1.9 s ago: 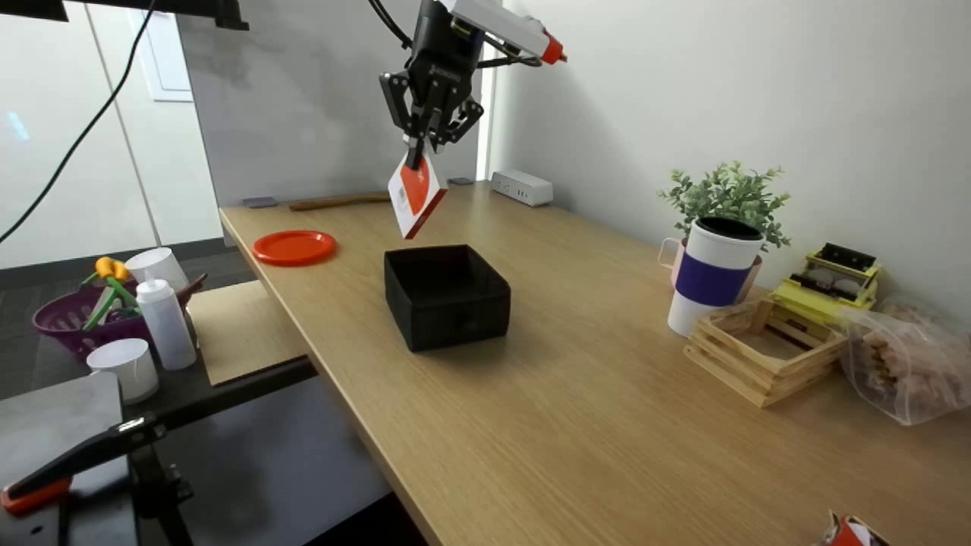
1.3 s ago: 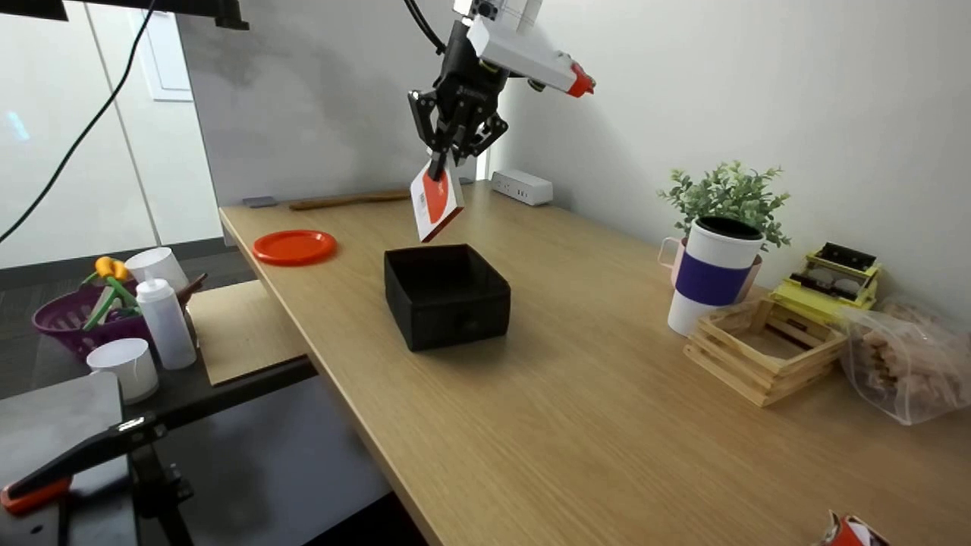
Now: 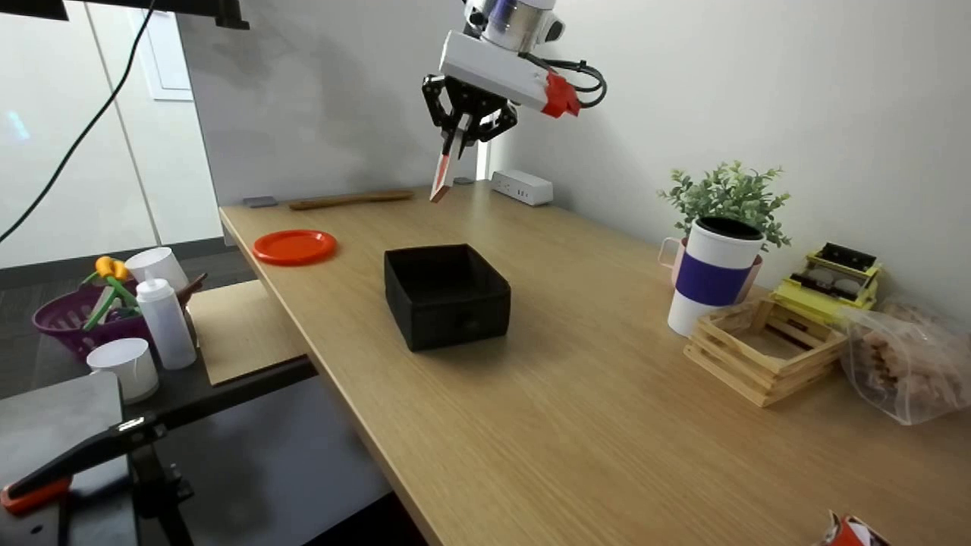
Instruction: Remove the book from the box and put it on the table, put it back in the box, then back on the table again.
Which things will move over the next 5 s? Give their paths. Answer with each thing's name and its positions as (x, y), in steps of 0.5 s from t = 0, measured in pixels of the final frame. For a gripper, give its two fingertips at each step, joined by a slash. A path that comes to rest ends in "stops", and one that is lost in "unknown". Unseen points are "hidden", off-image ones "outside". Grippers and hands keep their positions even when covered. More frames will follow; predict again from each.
white and orange abc book: (446, 162) (447, 158) (457, 159) (456, 163) (450, 161) (446, 176) (439, 187) (424, 198) (403, 212) (389, 217) (399, 217)
gripper: (457, 158)/(448, 155) (457, 155)/(449, 152) (469, 154)/(461, 150) (466, 159)/(461, 153) (461, 154)/(456, 148) (459, 169)/(456, 163) (451, 182)/(451, 176) (434, 192)/(435, 185) (415, 207)/(418, 201) (400, 214)/(404, 208) (410, 214)/(414, 208)

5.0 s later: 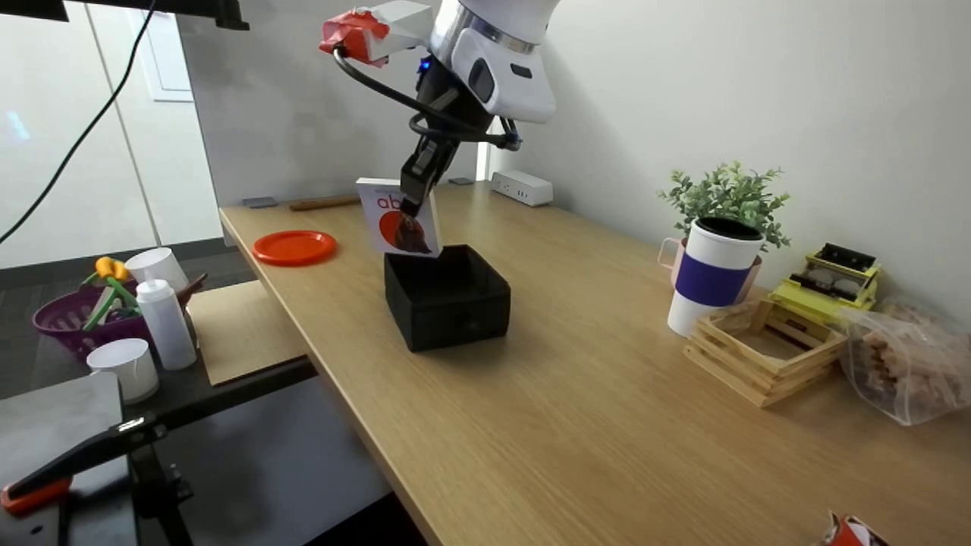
white and orange abc book: (399, 217) (400, 243) (413, 244) (416, 237) (434, 237) (452, 244) (460, 257) (459, 268) (456, 278) (455, 283) (459, 290)
gripper: (410, 214)/(414, 208) (416, 237)/(416, 231) (430, 237)/(428, 231) (431, 225)/(429, 220) (456, 228)/(452, 223) (470, 231)/(465, 225) (480, 249)/(476, 243) (475, 256)/(471, 249) (470, 270)/(467, 263) (471, 281)/(467, 274) (475, 285)/(465, 265)

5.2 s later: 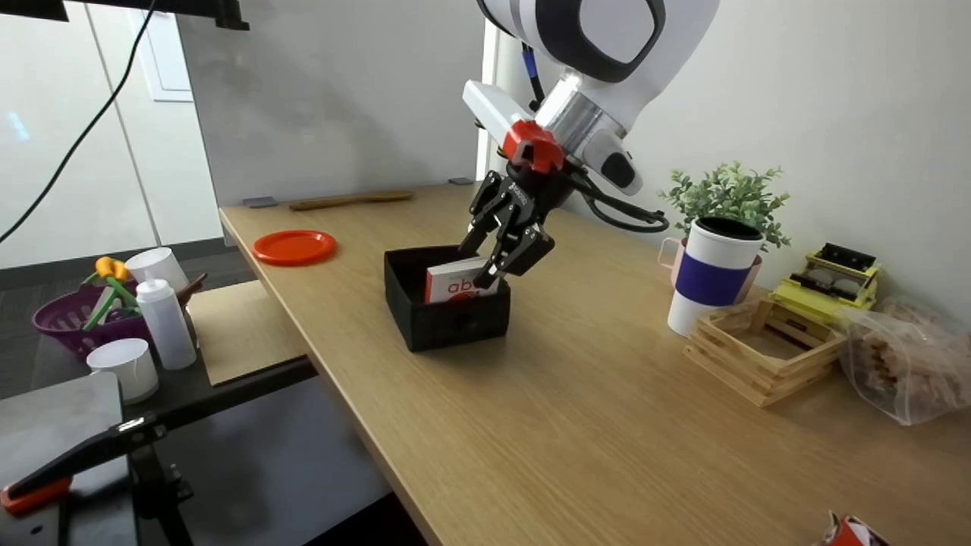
gripper: (480, 287)/(465, 257) (489, 278)/(468, 232) (492, 253)/(473, 209) (490, 249)/(472, 206) (490, 251)/(472, 208) (489, 261)/(471, 217) (491, 277)/(474, 233) (486, 282)/(470, 239) (477, 286)/(468, 259) (473, 276)/(471, 269) (473, 275)/(471, 269)

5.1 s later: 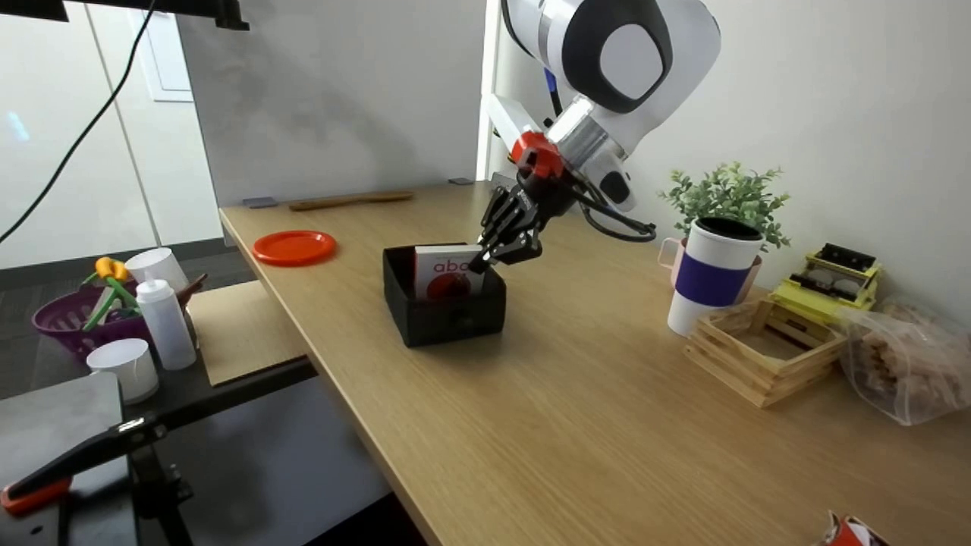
white and orange abc book: (451, 279) (449, 251) (448, 222) (458, 226) (464, 259) (459, 284) (454, 291) (448, 298) (454, 307) (469, 315) (482, 318)
gripper: (474, 273)/(472, 266) (475, 241)/(473, 235) (474, 208)/(473, 202) (487, 211)/(487, 206) (497, 260)/(500, 253) (466, 294)/(468, 286) (440, 303)/(438, 297) (476, 291)/(472, 285) (484, 293)/(480, 288) (498, 301)/(495, 296) (512, 307)/(508, 302)

